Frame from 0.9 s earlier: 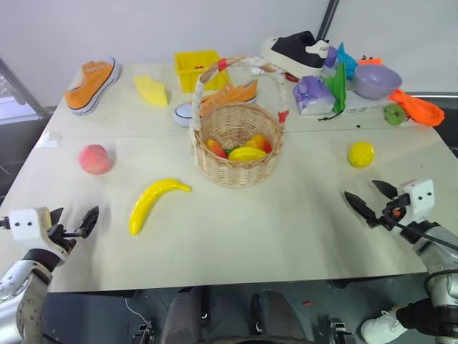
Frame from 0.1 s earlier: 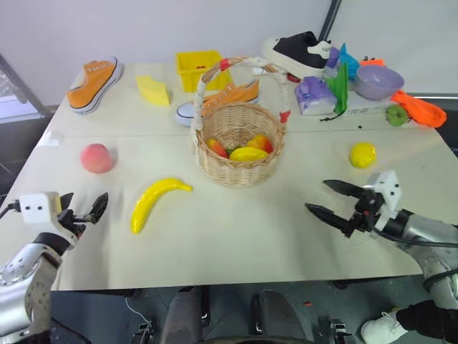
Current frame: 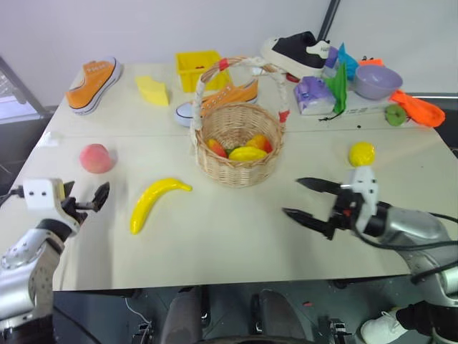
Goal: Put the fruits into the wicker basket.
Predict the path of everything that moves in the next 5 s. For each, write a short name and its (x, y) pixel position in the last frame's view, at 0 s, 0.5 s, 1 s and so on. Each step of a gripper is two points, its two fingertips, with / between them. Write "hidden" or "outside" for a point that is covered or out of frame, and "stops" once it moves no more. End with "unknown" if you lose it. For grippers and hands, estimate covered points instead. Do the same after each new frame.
pink peach: (95, 158) (95, 158) (92, 157) (149, 147) (206, 137) (233, 136) (233, 136) (233, 136) (237, 137) stops
yellow banana: (152, 199) (152, 199) (152, 199) (152, 199) (152, 199) (152, 199) (152, 199) (149, 171) (217, 129) (245, 128) (245, 138)
left gripper: (74, 181)/(109, 182) (77, 153)/(107, 156) (77, 151)/(102, 153) (127, 135)/(152, 146) (177, 118)/(201, 139) (137, 156)/(160, 178) (144, 189)/(161, 207) (141, 163)/(156, 173) (209, 124)/(222, 134) (238, 119)/(253, 137) (257, 156)/(273, 186)
right gripper: (282, 209)/(296, 180) (230, 216)/(241, 177) (228, 221)/(238, 181) (233, 214)/(245, 177) (238, 207)/(252, 172) (245, 202)/(259, 167) (246, 202)/(259, 166) (247, 205)/(260, 169) (249, 204)/(263, 170) (293, 175)/(318, 154) (353, 153)/(375, 144)

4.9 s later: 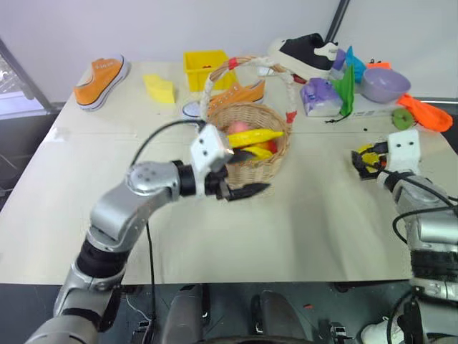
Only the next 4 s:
pink peach: (238, 135) (238, 135) (236, 134) (234, 134) (233, 133) (233, 133) (271, 127) (336, 128) (375, 133)
yellow banana: (245, 138) (245, 138) (243, 138) (240, 138) (238, 138) (239, 138) (283, 131) (348, 134) (384, 141)
yellow lemon: (367, 157) (374, 158) (370, 150) (294, 140) (247, 136) (251, 138) (298, 134) (366, 141) (404, 152)
wicker basket: (245, 133) (245, 133) (243, 133) (240, 133) (238, 133) (238, 133) (283, 126) (347, 127) (381, 133)
left gripper: (255, 155)/(271, 185) (266, 162)/(280, 191) (252, 156)/(268, 183) (209, 154)/(225, 176) (182, 156)/(199, 175) (185, 155)/(202, 175) (194, 150)/(210, 171) (204, 147)/(220, 169) (210, 148)/(225, 170)
right gripper: (352, 152)/(375, 145) (356, 156)/(376, 143) (355, 153)/(377, 143) (280, 144)/(304, 128) (249, 142)/(274, 117) (267, 120)/(288, 103) (324, 114)/(334, 94) (393, 120)/(402, 109) (434, 123)/(454, 120)

